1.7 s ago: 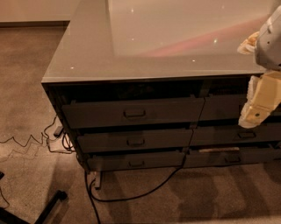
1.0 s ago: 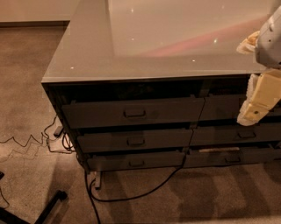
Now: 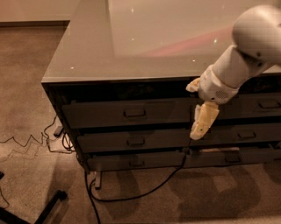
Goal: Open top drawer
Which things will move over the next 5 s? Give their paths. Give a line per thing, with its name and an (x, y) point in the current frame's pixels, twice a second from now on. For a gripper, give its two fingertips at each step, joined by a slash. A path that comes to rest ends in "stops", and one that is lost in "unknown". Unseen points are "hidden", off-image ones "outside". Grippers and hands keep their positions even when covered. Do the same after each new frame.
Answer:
robot gripper: (187, 89)/(193, 138) (178, 94)/(186, 142) (167, 98)/(177, 146) (153, 100)/(165, 147) (137, 99)/(149, 143) (137, 97)/(147, 136) (147, 96)/(155, 132) (157, 96)/(162, 133) (159, 97)/(163, 133) (157, 98)/(160, 130) (156, 102)/(159, 125)

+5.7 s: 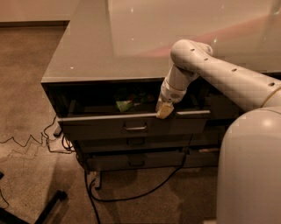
gray top drawer: (134, 117) (134, 121) (134, 122) stops
green chip bag: (134, 99) (134, 104) (134, 106) stops
robot gripper: (157, 111)/(159, 117) (159, 113)/(162, 116) (160, 109)/(163, 119) (160, 102)/(164, 124) (160, 95)/(164, 129) (160, 96)/(163, 127) (159, 105)/(162, 121) (159, 113)/(161, 115) (159, 113)/(162, 115) (158, 116)/(161, 118) (157, 119)/(160, 121)

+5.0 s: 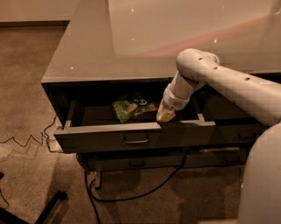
gray top drawer: (134, 124) (135, 124) (135, 126) (135, 131) (136, 140) (136, 140) (137, 143) (137, 145) (137, 147) (137, 147) (138, 153)
green chip bag: (134, 107) (134, 108) (135, 110) (135, 116) (137, 126) (137, 126) (137, 131) (137, 133) (137, 135) (137, 135) (138, 143)
robot gripper: (157, 119)/(160, 121) (158, 120)/(162, 122) (161, 123)/(164, 125) (163, 125)/(166, 128) (165, 133)/(168, 136) (171, 142)/(174, 144) (173, 149)/(176, 151) (174, 151)/(178, 154) (175, 154)/(179, 157) (175, 154)/(179, 157) (176, 142)/(179, 166)

